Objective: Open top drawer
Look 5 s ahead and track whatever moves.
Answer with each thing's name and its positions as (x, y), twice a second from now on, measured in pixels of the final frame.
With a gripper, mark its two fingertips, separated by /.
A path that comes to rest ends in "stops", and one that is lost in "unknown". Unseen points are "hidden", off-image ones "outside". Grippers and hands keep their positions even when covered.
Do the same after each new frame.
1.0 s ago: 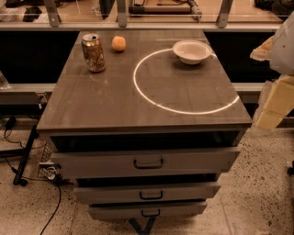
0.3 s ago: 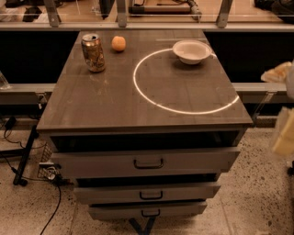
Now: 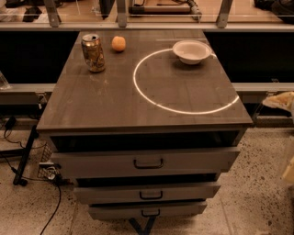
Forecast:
grey drawer with black handle: (146, 157) (146, 157) (146, 157) (146, 157) (146, 157) (146, 157) (146, 157) (146, 158) (146, 164) (146, 169) (147, 172)
robot gripper with yellow fingers: (263, 102)/(284, 181) (253, 118)/(277, 199) (239, 127)/(261, 207) (221, 135)/(237, 211) (196, 142)/(205, 214) (183, 140)/(190, 208) (174, 136)/(178, 196) (173, 144)/(174, 182) (173, 160)/(175, 178) (177, 169)/(179, 186) (187, 177)/(188, 192)

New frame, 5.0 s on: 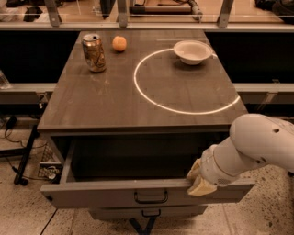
grey drawer with black handle: (147, 172) (147, 170) (147, 171) (147, 171) (147, 171) (147, 171) (147, 172) (147, 173) (147, 181) (148, 185) (148, 189)
robot gripper with yellow fingers: (187, 177)/(188, 192) (196, 173)/(202, 212) (208, 163)/(231, 233) (202, 170)/(209, 205) (192, 171)/(192, 175) (175, 167)/(176, 171) (170, 169)/(170, 173) (171, 173)/(171, 177) (180, 185)/(181, 189) (187, 193)/(188, 198) (195, 203)/(196, 208)

